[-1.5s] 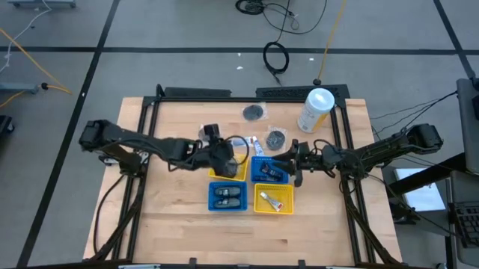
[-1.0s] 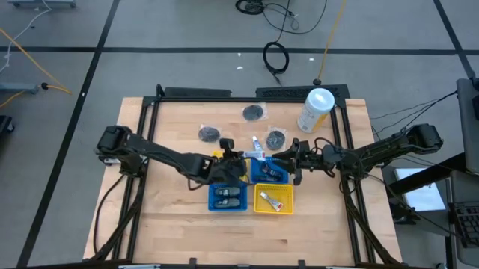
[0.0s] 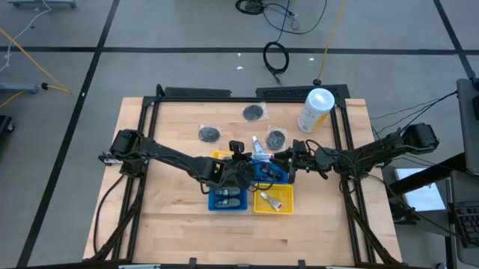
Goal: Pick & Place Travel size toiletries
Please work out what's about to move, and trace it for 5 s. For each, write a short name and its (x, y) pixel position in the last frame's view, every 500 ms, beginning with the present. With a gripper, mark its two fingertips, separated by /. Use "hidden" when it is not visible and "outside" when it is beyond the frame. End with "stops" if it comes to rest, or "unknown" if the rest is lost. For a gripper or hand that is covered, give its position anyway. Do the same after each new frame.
white tube with blue label: (260, 156) (260, 157) (260, 157) (263, 160) (265, 165) (271, 183) (276, 196) (283, 200) (288, 200) stops
robot's left gripper: (252, 154)/(252, 156) (252, 154)/(252, 156) (252, 153)/(253, 157) (252, 155)/(253, 159) (250, 151)/(252, 162) (245, 148)/(248, 160) (246, 149)/(249, 161) (247, 149)/(250, 161) (250, 144)/(255, 156) stops
robot's right gripper: (270, 159)/(270, 156) (270, 158)/(270, 157) (270, 158)/(270, 158) (271, 159)/(271, 159) (272, 160)/(272, 160) (283, 183)/(283, 183) (287, 197)/(287, 197) (287, 199)/(287, 199) (283, 198)/(283, 193) (275, 176)/(276, 170) (275, 151)/(277, 146)

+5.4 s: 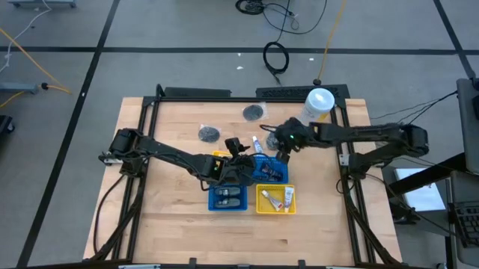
plastic-wrapped dark round pad: (275, 140) (275, 140) (275, 140) (274, 140) (271, 142) (268, 143) (268, 141) (271, 138) (273, 137) (275, 145) (272, 150)
robot's left gripper: (251, 146)/(255, 158) (251, 146)/(255, 158) (251, 146)/(255, 158) (251, 146)/(255, 158) (252, 148)/(256, 160) (252, 148)/(256, 160) (252, 148)/(256, 160) (251, 145)/(256, 158) (255, 142)/(262, 154) (261, 142)/(268, 153) (272, 144)/(277, 156)
robot's right gripper: (273, 143)/(275, 138) (275, 140)/(277, 135) (274, 136)/(278, 128) (271, 135)/(276, 127) (273, 137)/(277, 129) (274, 140)/(277, 135) (275, 135)/(275, 135) (273, 129)/(273, 129) (277, 127)/(277, 127) (278, 137)/(278, 137) (275, 144)/(275, 144)

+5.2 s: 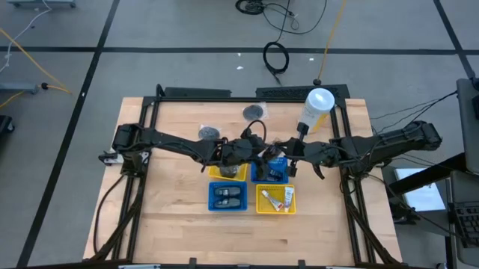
plastic-wrapped dark round pad: (270, 151) (264, 151) (246, 155) (234, 160) (230, 163) stops
robot's left gripper: (272, 146)/(276, 154) (273, 150)/(273, 151) (258, 155)/(258, 156) (232, 162)/(232, 162) (226, 163)/(226, 163) (225, 167)/(225, 169) (227, 165)/(227, 168) (226, 153)/(227, 164) (218, 135)/(222, 145) (209, 129)/(213, 138) (205, 133)/(208, 143)

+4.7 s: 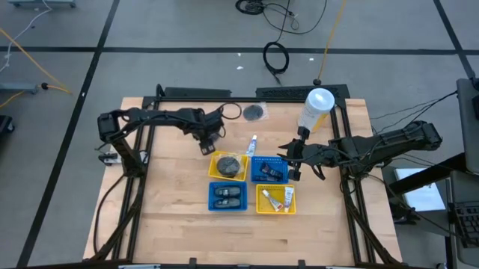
plastic-wrapped dark round pad: (209, 134) (209, 134) (209, 134) (211, 134) (212, 134) (212, 135) (212, 135) (211, 136) (208, 135) (211, 132) (221, 132)
robot's left gripper: (204, 133)/(208, 142) (206, 134)/(208, 142) (206, 136)/(206, 136) (211, 134)/(211, 134) (213, 134)/(213, 135) (213, 132)/(215, 138) (213, 133)/(216, 140) (212, 134)/(214, 140) (212, 136)/(212, 137) (212, 133)/(212, 133) (222, 135)/(222, 135)

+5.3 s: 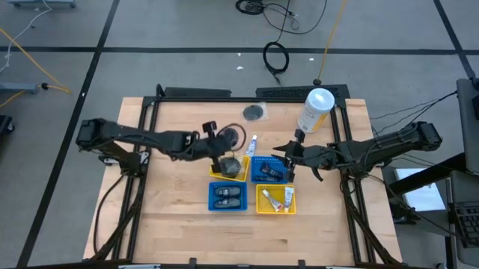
plastic-wrapped dark round pad: (228, 137) (230, 148) (232, 158) (234, 163) stops
robot's left gripper: (229, 144)/(229, 144) (234, 151)/(234, 151) (233, 165)/(233, 165) (234, 172)/(234, 172) (237, 170)/(238, 175) (237, 162)/(238, 173) (240, 136)/(244, 146) (241, 116)/(246, 125) (239, 111)/(245, 117) (239, 111)/(245, 119) (240, 115)/(245, 122)
robot's right gripper: (272, 154)/(273, 149) (267, 157)/(268, 152) (267, 155)/(268, 150) (267, 155)/(268, 150) (267, 155)/(268, 150) (267, 155)/(268, 150) (267, 156)/(268, 151) (267, 157)/(268, 152) (267, 157)/(268, 151) (262, 147)/(264, 142) (257, 137)/(259, 132)

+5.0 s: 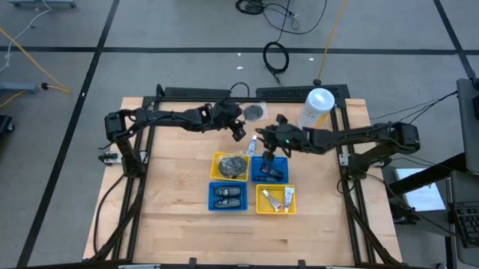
plastic-wrapped dark round pad: (254, 112) (254, 112) (254, 112) (254, 112) (253, 111) (250, 110) (247, 115) (241, 130) (236, 144) (234, 158) (233, 163)
robot's left gripper: (240, 115)/(245, 122) (238, 129)/(242, 138) (216, 115)/(223, 122) (214, 116)/(222, 123) (215, 117)/(222, 125) (215, 117)/(222, 125) (214, 117)/(222, 125) (214, 118)/(221, 126) (215, 119)/(222, 127) (217, 124)/(223, 132) (220, 131)/(227, 139)
robot's right gripper: (257, 137)/(259, 132) (260, 126)/(262, 122) (261, 122)/(262, 118) (262, 120)/(263, 116) (264, 119)/(266, 115) (258, 117)/(259, 113) (257, 115)/(257, 115) (250, 112)/(250, 112) (246, 139)/(246, 139) (244, 155)/(244, 155) (244, 159)/(244, 159)

